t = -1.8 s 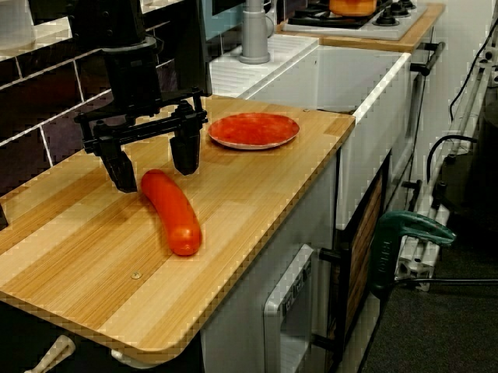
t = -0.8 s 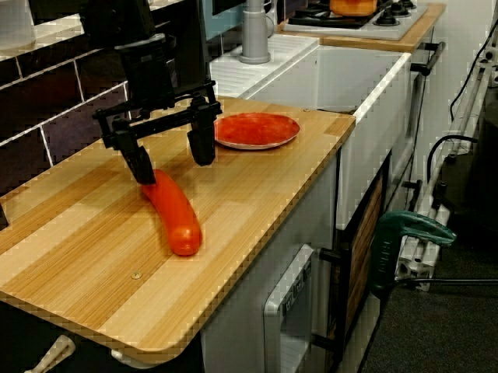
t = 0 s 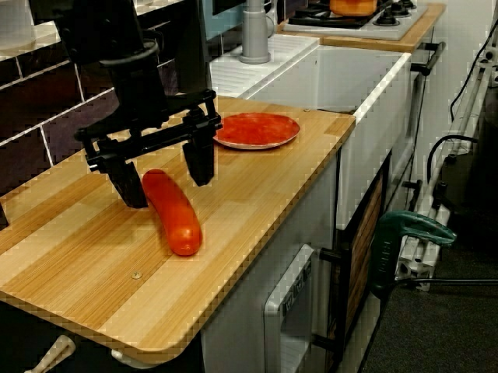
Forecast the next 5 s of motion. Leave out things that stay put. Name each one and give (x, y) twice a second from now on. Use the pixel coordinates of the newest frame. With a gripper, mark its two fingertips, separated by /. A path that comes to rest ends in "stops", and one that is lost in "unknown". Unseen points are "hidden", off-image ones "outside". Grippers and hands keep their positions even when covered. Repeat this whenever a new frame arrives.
red sausage: (173, 211) (172, 211) (172, 211) (175, 203) (193, 164) (210, 132) (228, 126) (246, 120) (264, 113) (260, 118) (256, 123)
black robot gripper: (138, 205)/(203, 183) (141, 218)/(203, 195) (144, 231)/(203, 208) (151, 233)/(206, 210) (173, 191)/(222, 174) (194, 156)/(239, 143) (213, 146)/(254, 137) (231, 136)/(270, 131) (249, 126)/(286, 124) (233, 128)/(276, 122) (217, 130)/(267, 120)

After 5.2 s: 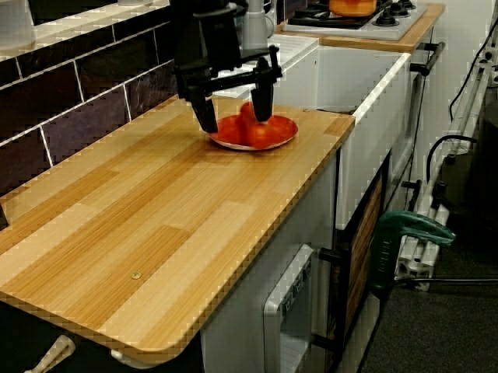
red sausage: (254, 124) (258, 124) (261, 124) (264, 124) (264, 125) (264, 125) (249, 131) (210, 144) (172, 158) (143, 171) (150, 182)
black robot gripper: (211, 131)/(263, 119) (221, 123)/(274, 111) (232, 115)/(285, 104) (242, 106)/(296, 96) (246, 116)/(293, 108) (247, 131)/(287, 124) (232, 146)/(268, 139) (192, 162)/(230, 152) (151, 179)/(192, 165) (120, 194)/(163, 177) (122, 204)/(170, 183)

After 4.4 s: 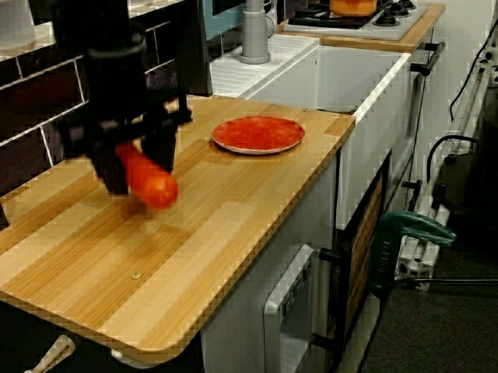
red sausage: (142, 169) (148, 180) (155, 190) (162, 201) (165, 204) (168, 204) (172, 204) (177, 204) (185, 201) stops
black robot gripper: (119, 192)/(162, 176) (122, 202)/(169, 182) (124, 212)/(175, 189) (126, 223)/(182, 195) (110, 219)/(170, 189) (89, 211)/(153, 179) (80, 221)/(145, 188) (89, 256)/(153, 224) (128, 210)/(191, 184) (150, 188)/(208, 163) (155, 196)/(206, 169)

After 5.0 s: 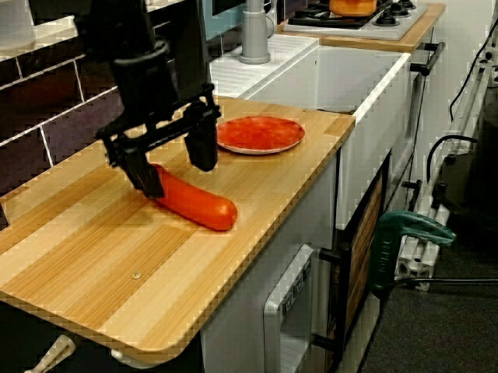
red sausage: (189, 200) (190, 199) (191, 199) (192, 199) (195, 196) (203, 178) (211, 160) (237, 131) (276, 95) (274, 106) (270, 115)
black robot gripper: (155, 196)/(206, 169) (155, 203)/(206, 174) (156, 211)/(205, 180) (156, 218)/(205, 185) (172, 224)/(217, 192) (181, 202)/(222, 175) (189, 180)/(227, 158) (216, 147)/(253, 131) (254, 107)/(293, 98) (253, 116)/(289, 109) (244, 122)/(282, 114)

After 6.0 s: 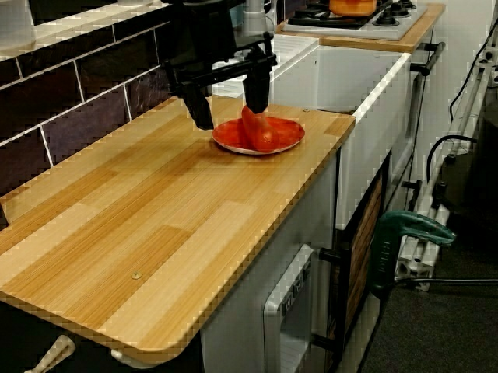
red sausage: (258, 128) (258, 128) (258, 128) (258, 128) (258, 128) (266, 127) (275, 126) (273, 124) (230, 128) (178, 135) (151, 155)
black robot gripper: (205, 127)/(258, 111) (205, 124)/(258, 108) (204, 121)/(259, 104) (211, 116)/(265, 100) (245, 107)/(295, 94) (251, 121)/(294, 109) (257, 134)/(294, 124) (255, 137)/(288, 127) (210, 143)/(245, 131) (156, 151)/(195, 137) (129, 175)/(173, 156)

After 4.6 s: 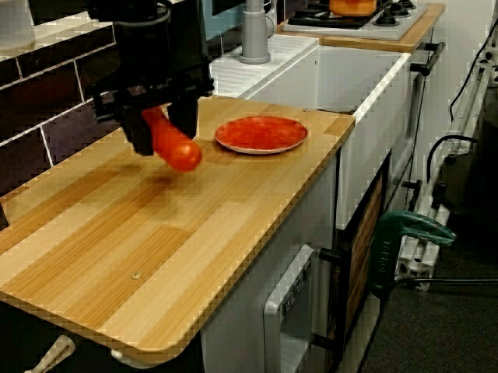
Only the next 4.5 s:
red sausage: (167, 137) (147, 159) (126, 182) (124, 191) (134, 192) (151, 183) (195, 141) (243, 117) (275, 112) (280, 115)
black robot gripper: (146, 153)/(185, 138) (125, 181)/(170, 161) (105, 208)/(155, 184) (105, 218)/(153, 193) (119, 216)/(160, 193) (139, 205)/(175, 184) (183, 159)/(220, 143) (229, 131)/(266, 121) (261, 123)/(295, 116) (265, 124)/(300, 119)

